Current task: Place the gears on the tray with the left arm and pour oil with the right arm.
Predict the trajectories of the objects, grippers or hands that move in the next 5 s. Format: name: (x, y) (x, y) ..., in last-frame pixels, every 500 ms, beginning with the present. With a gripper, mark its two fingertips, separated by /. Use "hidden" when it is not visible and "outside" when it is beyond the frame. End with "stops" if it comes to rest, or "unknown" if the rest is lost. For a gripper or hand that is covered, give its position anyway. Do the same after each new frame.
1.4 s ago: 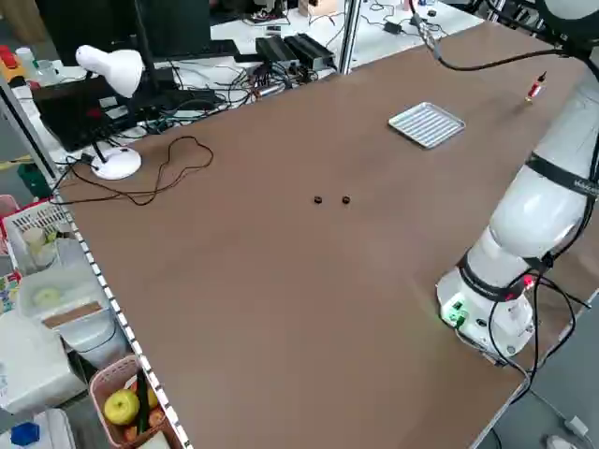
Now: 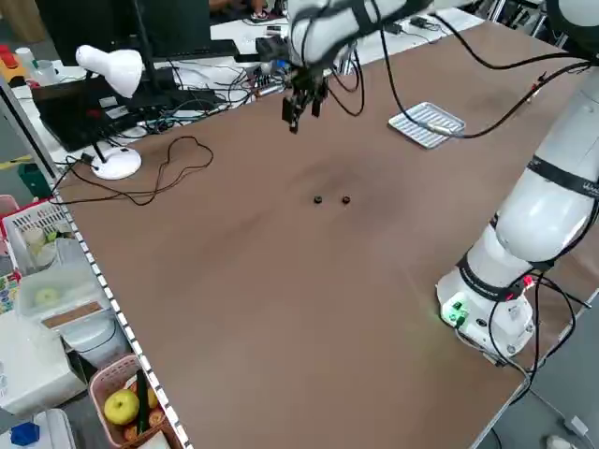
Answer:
small black gear: (317, 199) (317, 199) (317, 199) (317, 199) (326, 176) (335, 152) (343, 129) (378, 121) (412, 112) (423, 121) (426, 126)
left gripper: (294, 133)/(315, 116) (299, 157)/(317, 144) (305, 181)/(318, 171) (311, 206)/(319, 199) (321, 181)/(328, 176) (331, 156)/(337, 152) (341, 131)/(346, 128) (376, 122)/(381, 120) (410, 114)/(415, 112) (421, 123)/(425, 120) (418, 124)/(424, 119)

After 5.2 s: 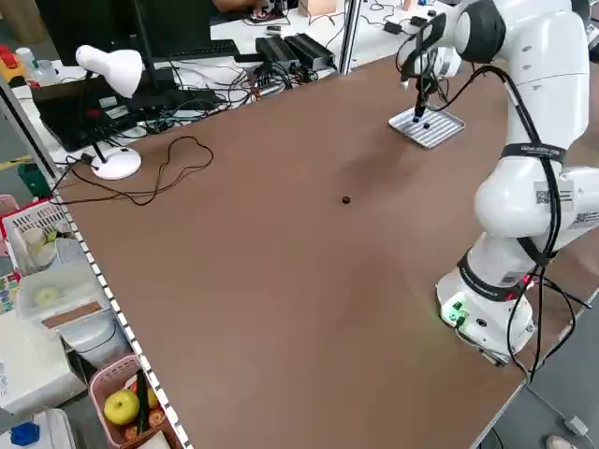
small black gear: (346, 200) (346, 200) (346, 200) (346, 200) (344, 201) (343, 202) (343, 193) (357, 152) (387, 136) (417, 120) (430, 116)
left gripper: (416, 122)/(422, 115) (388, 147)/(396, 139) (361, 173)/(371, 164) (339, 194)/(350, 185) (339, 199)/(348, 190) (339, 203)/(346, 196) (342, 196)/(346, 192) (355, 155)/(360, 150) (385, 138)/(390, 134) (416, 122)/(420, 119) (422, 104)/(427, 99)

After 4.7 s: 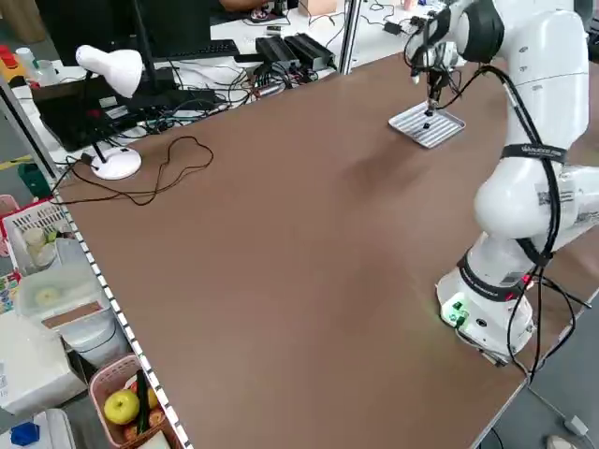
small black gear: (429, 113) (431, 117) (434, 121) stops
small oil bottle with red label: hidden hidden hidden (510, 76) (497, 75) (487, 80) (477, 89) (468, 97) (465, 103) (464, 108) (464, 111)
left gripper: (428, 115)/(431, 112) (419, 97)/(424, 91) (410, 78)/(416, 69) (401, 60)/(408, 48) (353, 52)/(366, 41) outside outside outside outside outside outside
right gripper: outside outside outside (502, 83)/(512, 86) (488, 84)/(499, 86) (478, 90)/(488, 92) (470, 99)/(480, 101) (462, 108)/(472, 110) (461, 114)/(470, 115) (461, 119)/(470, 118) (462, 120)/(471, 121)

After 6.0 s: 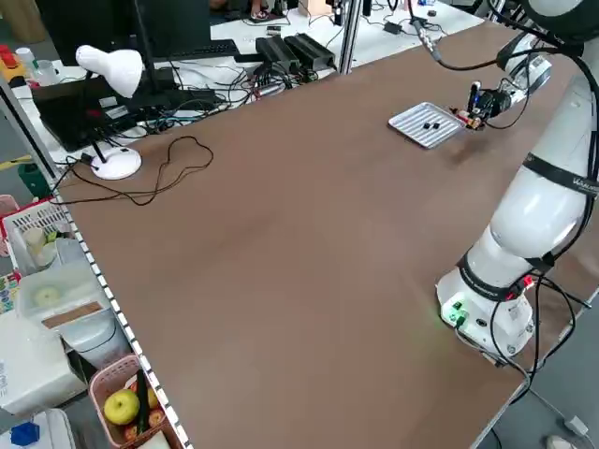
small oil bottle with red label: (464, 117) (462, 115) (462, 109) (462, 101) (462, 92) (463, 86) (465, 81) (468, 75) (473, 69) (478, 62) (490, 64)
left gripper: (338, 25)/(357, 16) (335, 27)/(360, 17) (333, 27)/(361, 17) (333, 27)/(361, 17) (333, 27)/(361, 17) (334, 28)/(362, 17) (335, 29)/(363, 18) (335, 29)/(363, 19) (336, 30)/(364, 19) (339, 31)/(367, 20) (342, 34)/(370, 22)
right gripper: (465, 122)/(473, 125) (465, 117)/(471, 121) (465, 110)/(471, 115) (466, 101)/(471, 106) (466, 92)/(472, 97) (466, 89)/(472, 91) (465, 90)/(472, 88) (464, 87)/(473, 85) (467, 80)/(476, 80) (471, 72)/(479, 73) (481, 71)/(490, 75)

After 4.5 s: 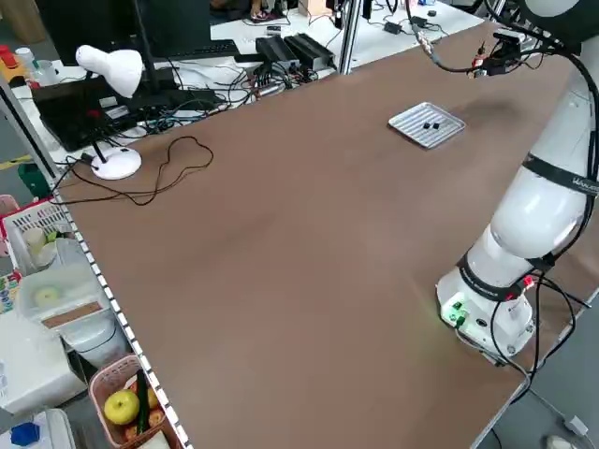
small oil bottle with red label: (478, 62) (490, 64) (506, 71) (521, 79) (531, 84) stops
left gripper: (339, 31)/(367, 20) (342, 34)/(370, 22) (341, 34)/(369, 24) (340, 34)/(369, 25) (338, 33)/(367, 24) (332, 27)/(361, 19) (327, 22)/(356, 14) (323, 15)/(352, 8) stops
right gripper: (471, 72)/(479, 73) (481, 71)/(490, 75) (497, 78)/(506, 82) (512, 85)/(521, 88) (523, 91)/(531, 94) stops

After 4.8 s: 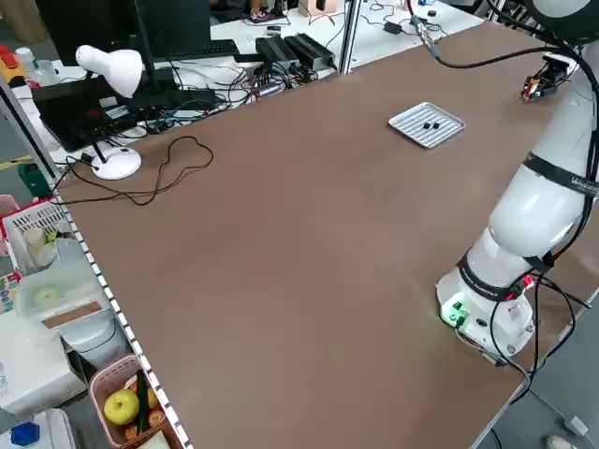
right gripper: (523, 94)/(533, 96) (522, 93)/(535, 97) (520, 92)/(536, 98) (518, 92)/(537, 99) (518, 90)/(540, 99) (518, 88)/(541, 98) (519, 85)/(542, 95) (522, 77)/(545, 87) (525, 69)/(548, 79) (528, 63)/(550, 72) outside

